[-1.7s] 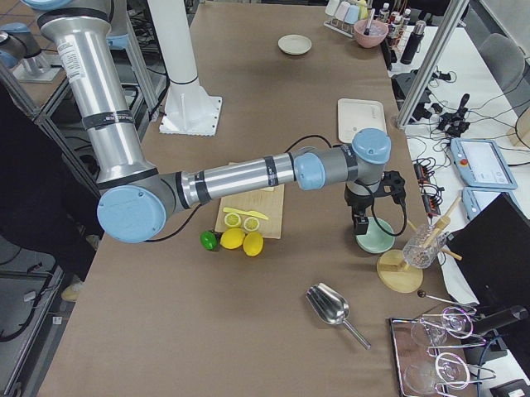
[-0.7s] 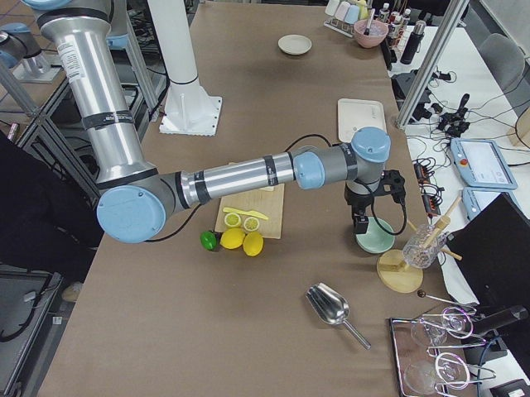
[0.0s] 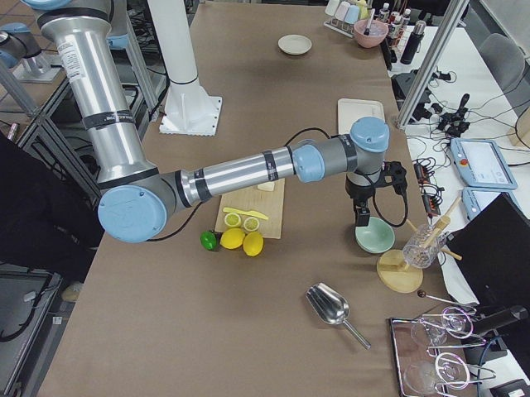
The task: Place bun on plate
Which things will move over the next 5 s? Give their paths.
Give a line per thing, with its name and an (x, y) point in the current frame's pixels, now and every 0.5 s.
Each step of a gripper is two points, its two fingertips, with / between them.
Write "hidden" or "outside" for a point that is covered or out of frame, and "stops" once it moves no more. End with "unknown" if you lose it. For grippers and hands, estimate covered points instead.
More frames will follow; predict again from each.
robot's left gripper: outside outside outside (328, 4)/(325, 10) (316, 18)/(310, 24) (305, 28)/(298, 33) (300, 32)/(294, 36) (298, 35)/(292, 39) (298, 36)/(293, 39) stops
robot's right gripper: (354, 198)/(359, 224) (354, 194)/(359, 219) (354, 189)/(359, 214) (351, 185)/(356, 210) (345, 177)/(351, 202) (340, 179)/(346, 203) (338, 180)/(344, 204) (337, 179)/(343, 203) stops

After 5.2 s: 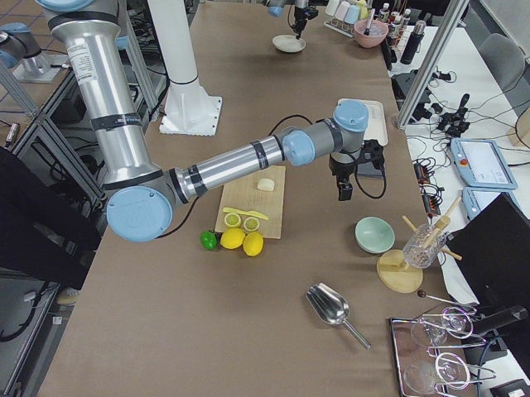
round cream plate: (289, 44) (300, 54) (311, 64) (316, 76) (300, 95) (292, 104) (286, 111) (282, 116) stops
robot's left gripper: (295, 40)/(295, 41) (305, 34)/(305, 34) (322, 34)/(322, 34) (321, 64)/(321, 64) (302, 86)/(302, 86) (288, 95)/(288, 95) (285, 98)/(283, 99) (302, 82)/(297, 87) (327, 54)/(323, 60) (332, 47)/(328, 53) (329, 45)/(326, 51)
robot's right gripper: (336, 175)/(342, 199) (334, 175)/(340, 197) (330, 172)/(336, 195) (329, 169)/(335, 190) (326, 170)/(332, 191) (329, 168)/(336, 189) (329, 163)/(337, 183) (326, 159)/(335, 178) (302, 163)/(307, 181) (278, 170)/(283, 186) (269, 177)/(273, 194)

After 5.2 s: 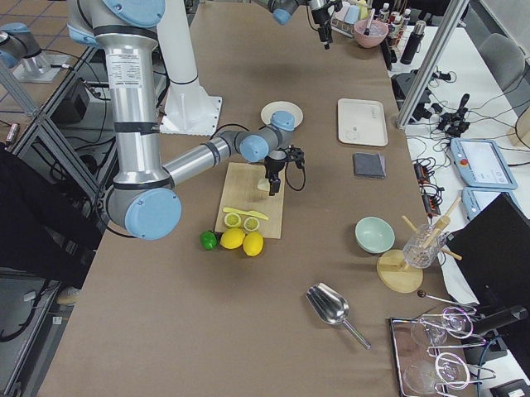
pale bun: (266, 184) (266, 184) (266, 184) (276, 162) (285, 141) (286, 127) (287, 114) (286, 117) stops
robot's left gripper: (329, 45)/(326, 51) (330, 45)/(327, 51) (329, 46)/(326, 52) (326, 49)/(323, 55) (322, 56)/(319, 62) (320, 60)/(316, 65) (320, 58)/(317, 63) (321, 56)/(318, 61) (323, 53)/(321, 59) (330, 44)/(328, 50) (335, 38)/(333, 44)
robot's right gripper: (267, 178)/(271, 195) (265, 178)/(269, 194) (265, 182)/(267, 189) (271, 164)/(272, 167) (290, 135)/(290, 137) (294, 118)/(294, 119) (286, 111)/(287, 113) (279, 112)/(280, 114) (277, 108)/(281, 116) (277, 99)/(283, 114) (280, 92)/(286, 107)

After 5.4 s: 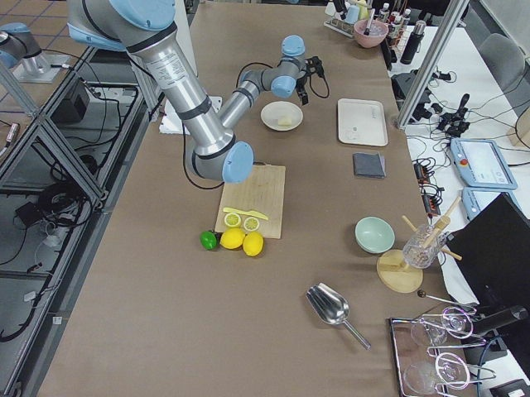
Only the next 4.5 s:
robot's left gripper: (344, 17)/(342, 22) outside/(343, 4) outside outside outside outside outside outside outside outside
robot's right gripper: (295, 88)/(302, 104) (321, 104)/(330, 120) (340, 127)/(352, 144) (349, 159)/(361, 179) (347, 182)/(358, 205) (345, 195)/(353, 220) (344, 200)/(351, 225) (346, 200)/(352, 225) (348, 197)/(354, 222) (349, 195)/(355, 220)

